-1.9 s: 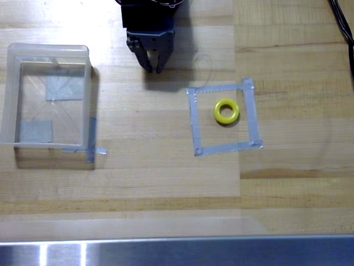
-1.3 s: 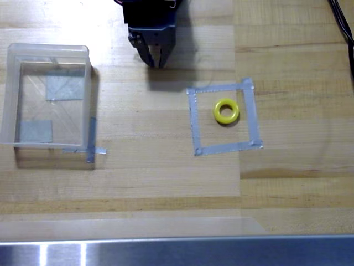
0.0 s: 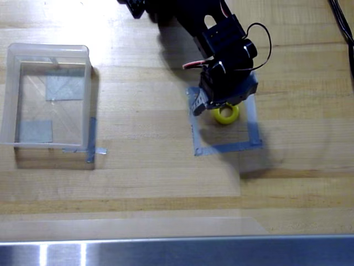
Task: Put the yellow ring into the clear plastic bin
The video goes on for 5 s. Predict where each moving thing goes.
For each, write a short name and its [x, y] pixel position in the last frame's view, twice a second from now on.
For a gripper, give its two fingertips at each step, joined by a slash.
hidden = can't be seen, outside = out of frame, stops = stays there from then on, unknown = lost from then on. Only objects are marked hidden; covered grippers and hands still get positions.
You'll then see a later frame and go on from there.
yellow ring: [226, 111] [226, 111] [226, 111] [225, 110] [223, 108] [221, 105] [186, 98] [121, 89] [65, 91] [43, 98] [42, 106]
gripper: [230, 106]/[204, 113] [226, 105]/[200, 112] [227, 107]/[200, 111] [216, 110]/[189, 111] [211, 112]/[205, 112] [213, 107]/[210, 107] [184, 105]/[181, 105] [116, 95]/[113, 94] [46, 93]/[43, 90] [50, 96]/[48, 94] [35, 110]/[33, 108]

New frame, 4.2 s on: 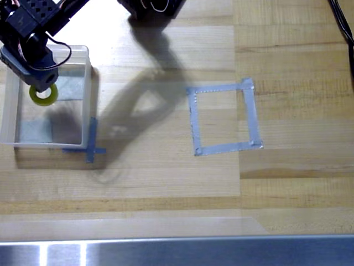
yellow ring: [44, 93] [42, 101] [42, 108] [43, 108] stops
gripper: [38, 94]/[35, 92] [48, 99]/[45, 96] [35, 111]/[33, 109] [40, 112]/[33, 105] [45, 106]/[31, 95] [131, 87]/[112, 84] [160, 73]/[143, 72] [161, 70]/[144, 68] [161, 65]/[144, 63] [161, 64]/[147, 63] [161, 63]/[157, 63]

